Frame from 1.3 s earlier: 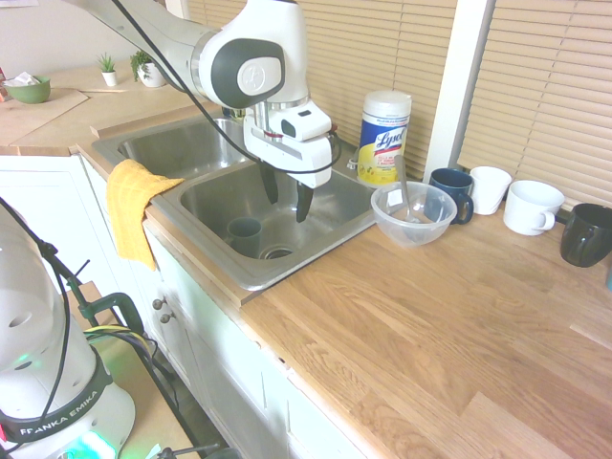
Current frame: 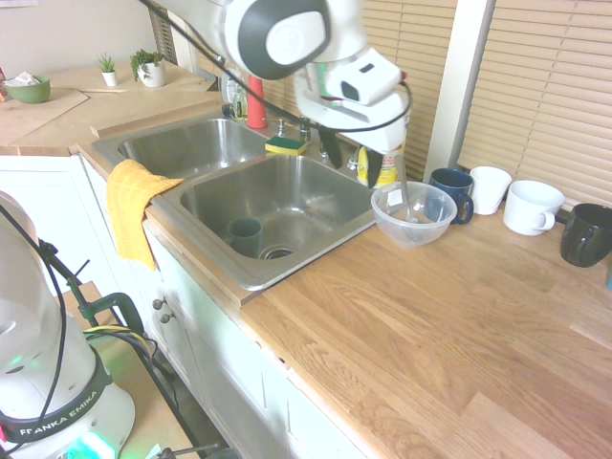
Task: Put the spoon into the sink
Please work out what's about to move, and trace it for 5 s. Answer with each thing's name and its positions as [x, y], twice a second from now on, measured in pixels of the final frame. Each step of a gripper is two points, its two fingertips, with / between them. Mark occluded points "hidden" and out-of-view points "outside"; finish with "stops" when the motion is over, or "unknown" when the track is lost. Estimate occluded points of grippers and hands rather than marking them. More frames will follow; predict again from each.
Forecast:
metal spoon: [406, 192] [406, 192] [406, 192] [406, 192] [408, 194] [409, 195] [404, 192] [391, 189] [349, 187] [307, 185] [284, 204]
robot gripper: [338, 167]/[371, 186] [358, 181]/[393, 197] [379, 195]/[415, 207] [396, 207]/[429, 215] [404, 212]/[425, 216] [408, 211]/[419, 214] [407, 206]/[415, 208] [398, 201]/[404, 203] [356, 198]/[361, 200] [313, 196]/[318, 197] [291, 215]/[295, 215]

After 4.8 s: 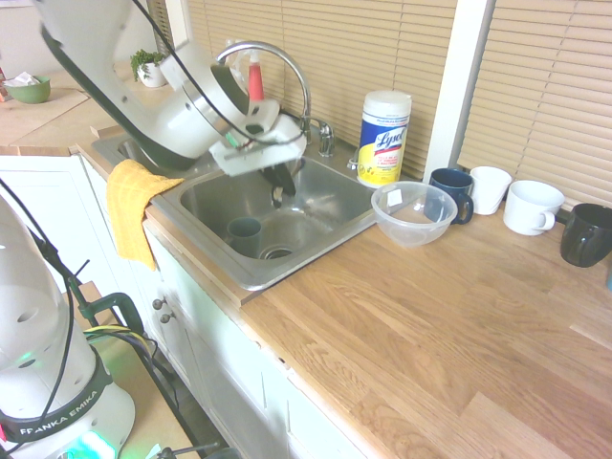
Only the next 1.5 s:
metal spoon: [282, 184] [288, 226] [292, 243] [295, 248]
robot gripper: [288, 194]/[293, 195] [294, 236]/[299, 236] [297, 252]/[302, 251] [298, 255]/[304, 254]

